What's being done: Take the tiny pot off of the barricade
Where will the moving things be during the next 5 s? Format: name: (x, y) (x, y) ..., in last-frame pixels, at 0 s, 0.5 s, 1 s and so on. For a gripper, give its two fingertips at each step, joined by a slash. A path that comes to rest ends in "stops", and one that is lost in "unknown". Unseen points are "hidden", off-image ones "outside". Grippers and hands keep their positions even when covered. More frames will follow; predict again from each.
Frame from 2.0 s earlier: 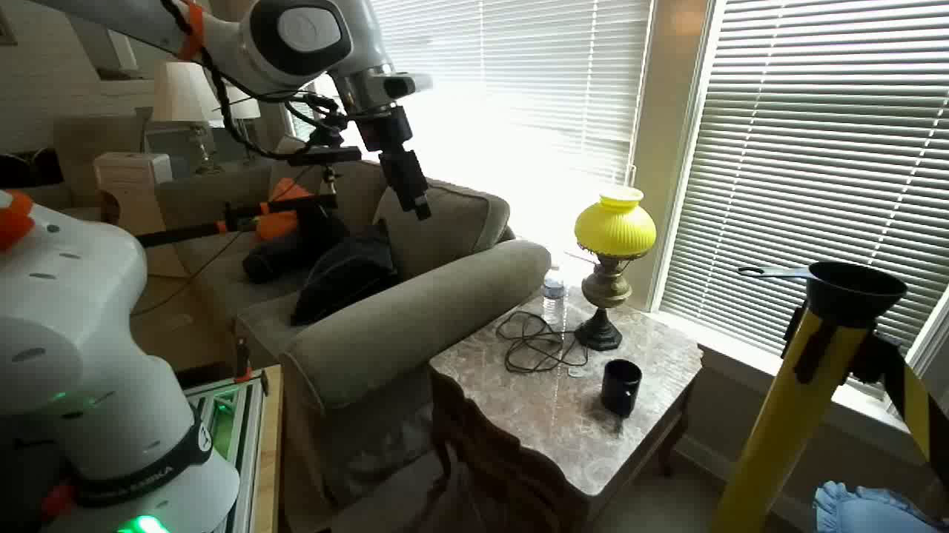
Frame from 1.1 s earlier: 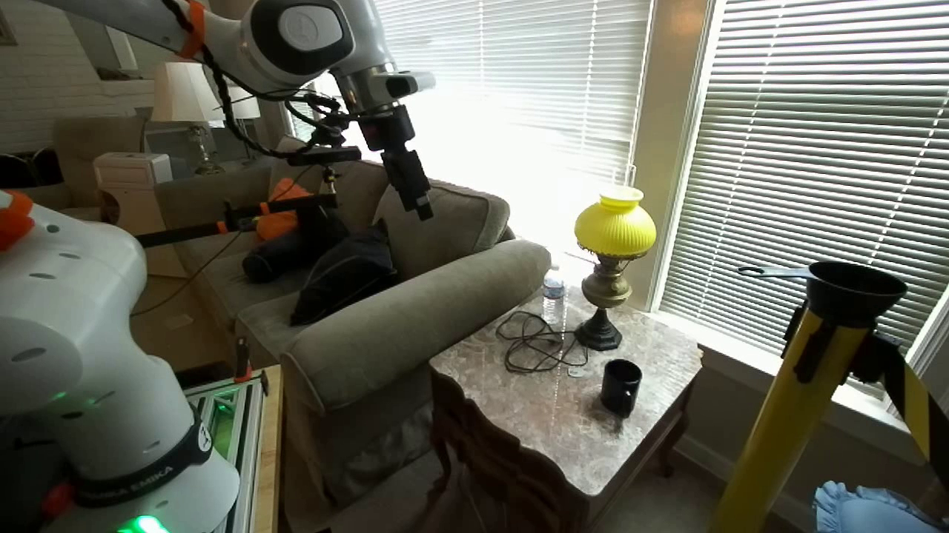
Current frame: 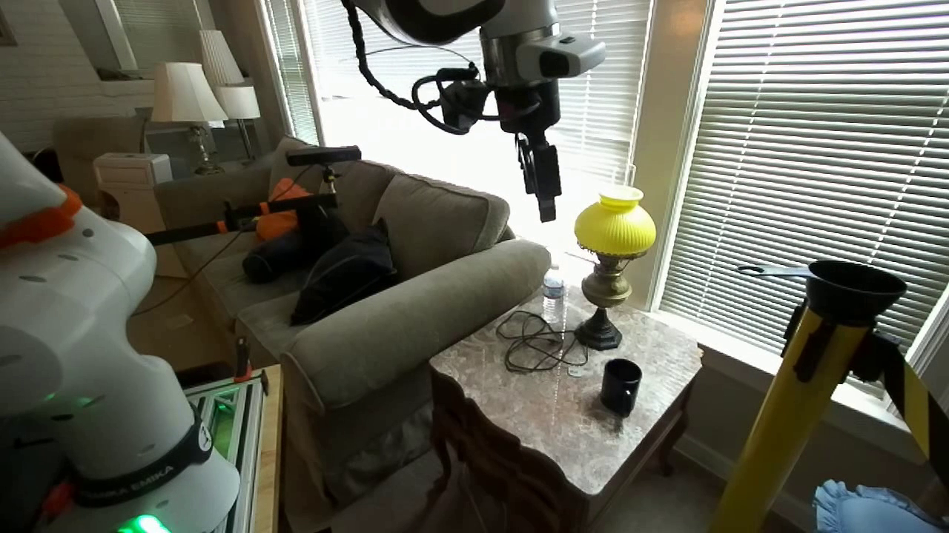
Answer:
tiny black pot: (845, 289) (845, 289) (845, 289) (845, 289) (845, 289) (845, 289) (845, 289) (845, 289) (815, 267) (777, 240) (738, 213)
gripper: (549, 222)/(534, 197) (573, 239)/(559, 212) (671, 260)/(652, 229) (737, 268)/(710, 239) (768, 273)/(737, 243) (778, 275)/(745, 244) (793, 283)/(758, 252) (801, 292)/(770, 262) (801, 287)/(790, 276) (800, 253)/(790, 246) (719, 224)/(707, 220)

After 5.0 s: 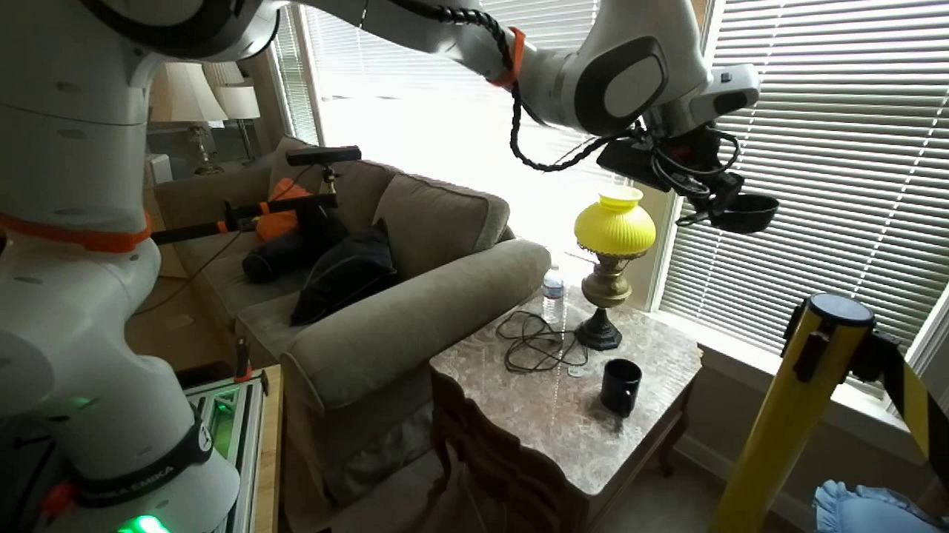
tiny black pot: (738, 213) (683, 273) (642, 318) (635, 327) (627, 322) (620, 338) (614, 356) (617, 359) stops
gripper: (719, 224)/(707, 220) (669, 282)/(658, 277) (626, 329)/(616, 324) (622, 335)/(612, 330) (616, 330)/(606, 325) (602, 346)/(594, 341) (597, 369)/(590, 364) (600, 368)/(592, 362) (607, 365)/(600, 359) (604, 369)/(597, 363) (607, 375)/(600, 369)

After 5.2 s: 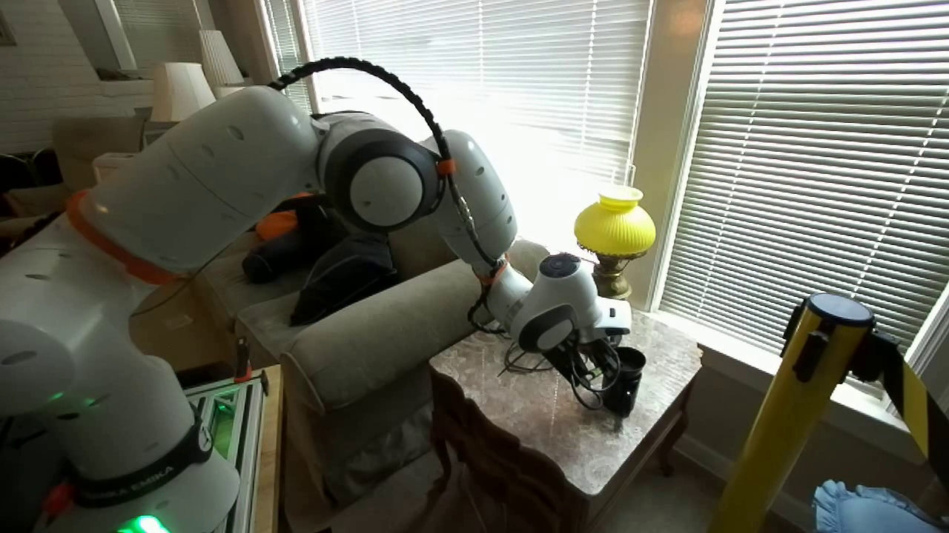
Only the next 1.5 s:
gripper: (608, 375)/(601, 369) (611, 377)/(597, 365) (623, 353)/(595, 332) (590, 326)/(562, 303)

